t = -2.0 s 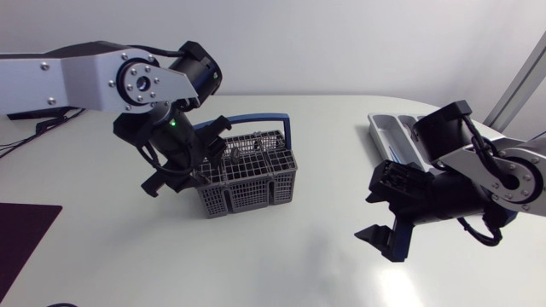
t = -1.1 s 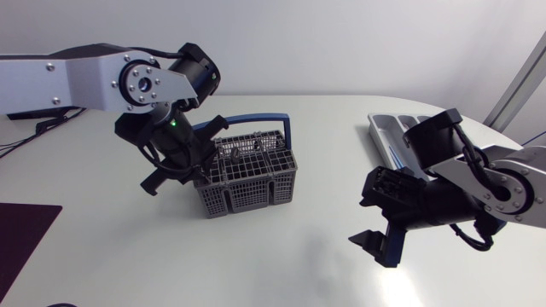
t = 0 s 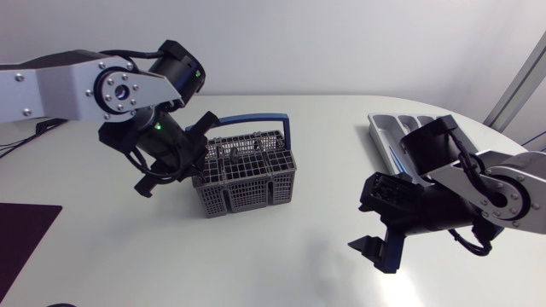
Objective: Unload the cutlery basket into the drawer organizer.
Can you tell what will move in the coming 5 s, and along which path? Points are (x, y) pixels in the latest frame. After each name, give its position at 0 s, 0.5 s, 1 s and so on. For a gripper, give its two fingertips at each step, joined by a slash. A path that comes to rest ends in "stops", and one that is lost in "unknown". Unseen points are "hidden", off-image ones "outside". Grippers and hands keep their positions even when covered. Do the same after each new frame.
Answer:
metal spoon: (205, 181) (203, 177) (201, 170) (196, 156) (217, 159) (245, 167) (273, 174) (276, 175) (279, 175) (282, 176) (313, 178)
robot's left gripper: (199, 176)/(199, 175) (197, 166)/(197, 166) (197, 158)/(197, 157) (188, 143)/(189, 143) (212, 148)/(212, 147) (247, 165)/(247, 165) (265, 157)/(265, 157) (270, 154)/(270, 153) (271, 156)/(271, 155) (271, 156)/(272, 155) (264, 160)/(281, 131)
robot's right gripper: (349, 250)/(361, 212) (348, 250)/(360, 212) (346, 251)/(358, 212) (347, 248)/(360, 208) (340, 241)/(357, 199) (308, 219)/(327, 178) (276, 180)/(301, 147) (269, 182)/(289, 156) (273, 182)/(283, 169) (275, 179)/(277, 176) (277, 185)/(277, 185)

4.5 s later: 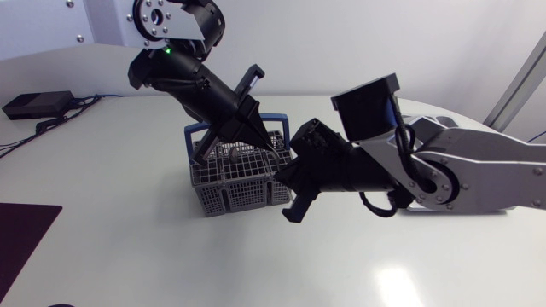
metal spoon: (282, 176) (313, 178) (344, 181) (379, 184) (429, 186) (465, 179) (475, 185) (475, 196) stops
robot's left gripper: (271, 156)/(272, 155) (264, 160)/(281, 131) (225, 155)/(250, 112) (193, 167)/(224, 126) (175, 182)/(209, 145) (178, 169)/(215, 137) (185, 158)/(226, 132) (178, 160)/(222, 142) (166, 172)/(213, 166) (163, 176)/(209, 180) (170, 181)/(213, 192)
robot's right gripper: (275, 179)/(277, 176) (277, 185)/(277, 185) (311, 195)/(311, 195) (370, 200)/(370, 200) (418, 200)/(418, 200) (457, 187)/(457, 187) (470, 192)/(470, 192) (476, 203)/(474, 189) (467, 180)/(468, 149) (392, 171)/(401, 138) (314, 163)/(336, 138)

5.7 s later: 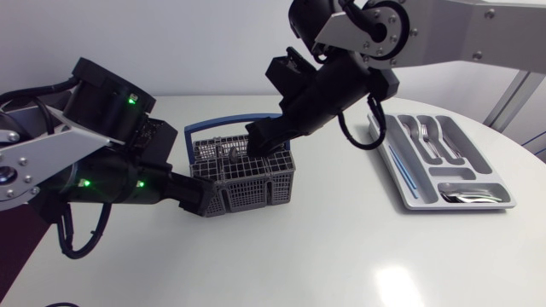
robot's left gripper: (177, 186)/(217, 200) (183, 181)/(220, 192) (182, 176)/(216, 185) (181, 177)/(213, 184) (182, 180)/(214, 188) (182, 178)/(213, 185) (183, 179)/(214, 186) (183, 179)/(214, 186) (185, 181)/(216, 188) stops
robot's right gripper: (250, 160)/(282, 144) (225, 160)/(259, 147) (223, 162)/(253, 151) (221, 160)/(241, 153) (222, 162)/(238, 156) (225, 159)/(236, 155) (230, 157)/(236, 155) (231, 157)/(231, 156) (230, 151)/(230, 151) (226, 147)/(226, 147) (225, 143)/(225, 143)

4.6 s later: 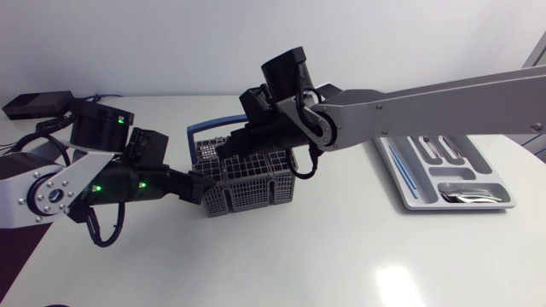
metal spoon: hidden hidden (235, 146) (244, 136) (267, 130) (344, 132) (431, 157) (475, 177) (481, 189) (472, 196) (471, 197)
robot's left gripper: (186, 182)/(218, 190) (184, 183)/(216, 191) (185, 185)/(216, 195) (184, 185)/(216, 195) (180, 190)/(213, 200) (177, 197)/(211, 207) (174, 202)/(210, 213) (172, 202)/(209, 211) (170, 202)/(207, 209) (167, 203)/(204, 210) (163, 201)/(200, 207)
robot's right gripper: (226, 147)/(226, 147) (227, 141)/(227, 141) (228, 136)/(228, 136) (222, 121)/(222, 121) (256, 115)/(256, 115) (335, 116)/(335, 116) (421, 145)/(421, 145) (470, 161)/(470, 161) (480, 174)/(480, 174) (471, 189)/(473, 188) (458, 202)/(479, 188)

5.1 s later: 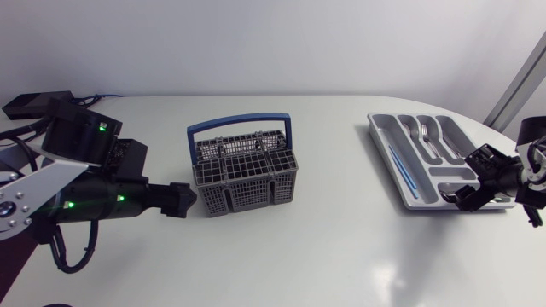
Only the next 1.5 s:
robot's left gripper: (161, 200)/(198, 205) (151, 196)/(188, 197) (155, 193)/(190, 191) (164, 196)/(197, 194)
robot's right gripper: (458, 198)/(483, 182) (419, 182)/(450, 159) (355, 178)/(383, 160) (320, 166)/(337, 158)

